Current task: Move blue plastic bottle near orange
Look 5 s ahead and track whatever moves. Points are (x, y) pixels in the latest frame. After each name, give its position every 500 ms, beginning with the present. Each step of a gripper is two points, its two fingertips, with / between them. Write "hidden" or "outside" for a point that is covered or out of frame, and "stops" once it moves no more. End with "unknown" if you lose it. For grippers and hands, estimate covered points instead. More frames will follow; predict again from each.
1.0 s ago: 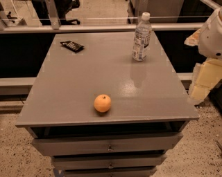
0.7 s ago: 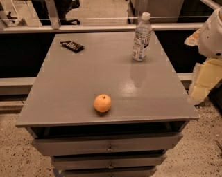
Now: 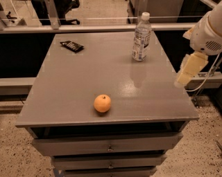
clear plastic water bottle: (142, 39) (142, 39) (142, 39) (142, 39) (142, 39) (142, 39) (142, 38) (142, 36) (147, 30) (142, 38) (137, 46)
white robot gripper with yellow fingers: (178, 85)/(184, 36) (167, 72)/(182, 32) (158, 61)/(179, 29) (148, 57)/(168, 30) (137, 55)/(155, 32) (132, 53)/(147, 32) (132, 50)/(143, 32) (134, 45)/(141, 33) (140, 41)/(146, 28) (135, 49)/(141, 36) (131, 58)/(137, 44)

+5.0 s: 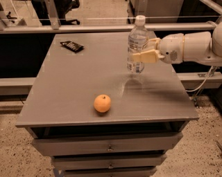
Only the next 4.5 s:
clear plastic water bottle: (137, 46) (129, 60) (124, 70) (121, 73) (119, 75) (118, 78) (118, 80) stops
white robot gripper with yellow fingers: (131, 58)/(137, 44) (123, 72)/(129, 56) (117, 82)/(124, 65) (114, 85)/(121, 68) (111, 87)/(119, 70) (112, 91)/(118, 72) (114, 98)/(119, 69) (120, 103)/(123, 64) (129, 101)/(134, 57) (155, 72)/(163, 24)

